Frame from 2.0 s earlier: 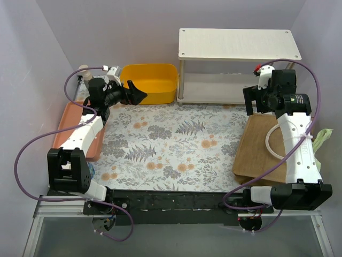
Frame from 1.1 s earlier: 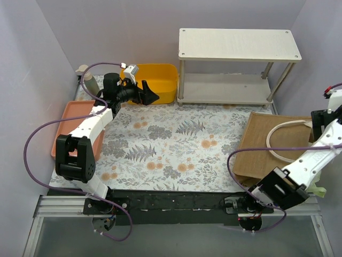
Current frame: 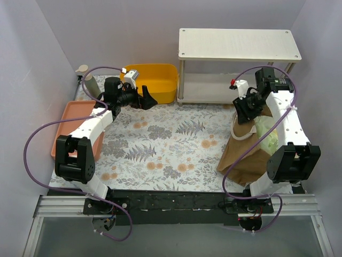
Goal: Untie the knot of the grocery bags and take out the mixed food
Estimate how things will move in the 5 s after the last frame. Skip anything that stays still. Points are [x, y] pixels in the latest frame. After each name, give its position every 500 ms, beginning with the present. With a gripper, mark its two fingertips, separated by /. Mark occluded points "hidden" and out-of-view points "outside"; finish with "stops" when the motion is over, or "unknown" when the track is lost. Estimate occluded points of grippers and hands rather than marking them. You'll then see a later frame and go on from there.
brown jute tote bag: [255, 148] [265, 151] [270, 151] [265, 150] [254, 151] [249, 150] [246, 149] [249, 147] [260, 149] [261, 149] [264, 150]
light green plastic bag: [266, 137] hidden [295, 156] hidden [283, 161] [287, 149] [287, 138] [287, 116] [294, 78] [274, 81] [198, 113]
robot's left gripper: [145, 99]/[157, 102] [145, 99]/[157, 102] [148, 99]/[160, 102] [153, 100]/[165, 104] [152, 103]/[164, 107] [174, 118]/[184, 122] [187, 132]/[197, 136] [198, 140]/[206, 145] [220, 148]/[225, 156] [174, 119]/[183, 127] [139, 111]/[153, 119]
robot's right gripper: [238, 123]/[243, 120] [265, 131]/[277, 123] [310, 143]/[327, 136] [294, 155]/[313, 147] [283, 163]/[286, 162] [305, 127]/[305, 127] [319, 101]/[319, 101] [324, 63]/[324, 63] [341, 11]/[341, 11] [282, 20]/[282, 20] [184, 90]/[184, 90]

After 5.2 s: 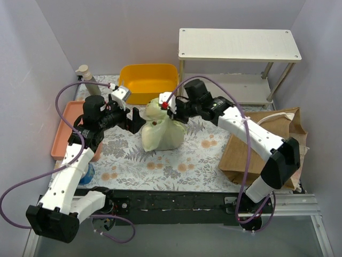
light green plastic bag: [162, 128] [158, 137] [157, 138] [158, 141] [161, 148] [170, 143] [173, 142] [174, 140] [175, 136] stops
red dragon fruit: hidden hidden hidden [145, 126] hidden hidden hidden [177, 128] [187, 128] stops
toy carrot: hidden hidden [160, 130] [160, 130] hidden [177, 139] [177, 140] [178, 140] hidden [185, 138] [185, 138]
robot's left gripper: [130, 111]/[146, 120] [130, 123]/[146, 131] [125, 123]/[141, 128] [119, 138]/[135, 144] [142, 128]/[156, 138] [145, 112]/[156, 126] [157, 131]/[166, 143] [150, 141]/[151, 141] [138, 111]/[149, 124] [156, 116]/[164, 129] [171, 126]/[176, 140]
robot's right gripper: [168, 118]/[169, 118] [166, 114]/[171, 96] [178, 117]/[184, 104] [179, 130]/[184, 119] [185, 157]/[187, 144] [187, 121]/[190, 106] [175, 129]/[177, 116] [196, 126]/[196, 126] [205, 119]/[209, 112] [183, 131]/[183, 121] [190, 135]/[190, 125]

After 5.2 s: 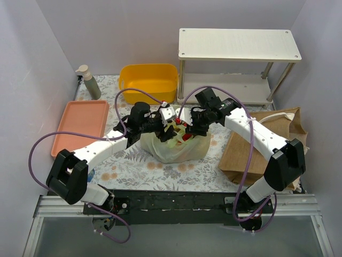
toy carrot: [185, 138] [185, 138] [186, 135] [186, 136] [189, 135] hidden [179, 143] stops
robot's left gripper: [172, 122]/[177, 133] [166, 123]/[167, 125] [170, 131]/[171, 136] [148, 120]/[148, 121] [150, 127]/[151, 127] [149, 127]/[150, 127] [145, 140]/[146, 140] [144, 140]/[145, 141] [144, 137]/[144, 137] [144, 135]/[145, 136] [144, 134]/[144, 134]
robot's right gripper: [193, 135]/[192, 124] [191, 132]/[189, 122] [190, 125]/[190, 125] [215, 123]/[215, 123] [191, 105]/[192, 94] [177, 135]/[177, 135] [184, 174]/[184, 174] [177, 137]/[177, 137] [211, 129]/[211, 129] [180, 126]/[179, 125] [179, 134]/[178, 130]

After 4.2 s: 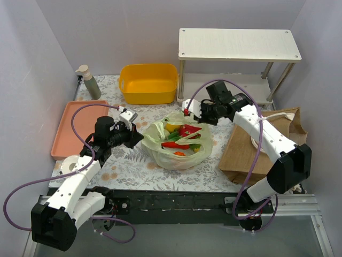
light green plastic bag: [177, 141] [177, 142] [177, 141] [177, 140] [178, 136] [178, 133] stops
red dragon fruit: [188, 132] [188, 132] [187, 132] [187, 131] [186, 116] [181, 98] [164, 87] [158, 77] [156, 83] [157, 84] [161, 81]
toy carrot: [180, 146] [180, 145] [180, 144] [180, 143] [182, 148] [181, 161] [170, 203] stops
yellow lemon: [172, 127] [172, 127] [172, 127] [173, 127] [176, 128] [180, 129] [182, 124] [180, 127] stops
robot's left gripper: [143, 136]/[144, 136] [144, 134]/[144, 134] [143, 135]/[144, 135] [143, 135]/[143, 135] [142, 134]/[143, 134] [142, 129]/[142, 129] [136, 130]/[142, 134] [126, 132]/[141, 142] [124, 135]/[139, 146] [124, 131]/[140, 141] [127, 129]/[143, 138]
robot's right gripper: [202, 122]/[202, 122] [179, 131]/[178, 129] [178, 138]/[176, 135] [180, 139]/[180, 139] [180, 123]/[180, 123] [167, 90]/[167, 90] [150, 79]/[150, 79] [144, 75]/[144, 75] [147, 80]/[154, 66] [141, 59]/[154, 41] [170, 129]/[172, 108]

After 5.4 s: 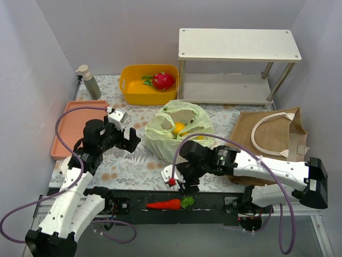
toy carrot: [170, 203] [170, 203] [170, 204] [166, 197] [156, 175] [156, 173] [156, 173] [157, 173] [145, 122] [100, 108] [99, 114]
robot's left gripper: [124, 130]/[141, 138] [109, 123]/[128, 133] [106, 126]/[125, 137] [109, 127]/[127, 140] [121, 149]/[129, 167] [139, 164]/[141, 178] [151, 166]/[154, 176] [152, 175]/[152, 179] [138, 110]/[142, 114] [100, 112]/[104, 113] [97, 116]/[101, 117]
robot's right gripper: [181, 193]/[174, 179] [182, 210]/[176, 196] [177, 209]/[173, 193] [172, 200]/[169, 193] [166, 180]/[159, 167] [173, 118]/[176, 99] [240, 83]/[259, 69] [247, 89]/[267, 77] [237, 67]/[254, 56] [212, 85]/[223, 77] [190, 89]/[199, 79]

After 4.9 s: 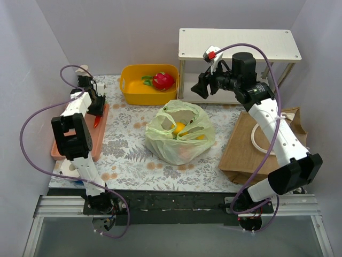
yellow lemon: [179, 128] [179, 128] [179, 129] [180, 129] hidden [184, 126] [153, 76] hidden [157, 89] [156, 91] [154, 94]
robot's left gripper: [97, 115]/[102, 116] [89, 116]/[105, 116] [111, 98]/[127, 102] [132, 116]/[145, 123] [133, 116]/[146, 122] [134, 115]/[147, 121] [113, 123]/[130, 127] [111, 127]/[129, 132] [110, 129]/[127, 132] [114, 123]/[129, 124] [118, 116]/[132, 117]
robot's right gripper: [191, 88]/[200, 78] [189, 97]/[197, 86] [183, 133]/[183, 124] [177, 133]/[181, 122] [177, 132]/[181, 125] [186, 133]/[187, 120] [153, 84]/[158, 72] [151, 87]/[157, 78] [155, 86]/[164, 76] [154, 70]/[166, 57] [184, 130]/[185, 122]

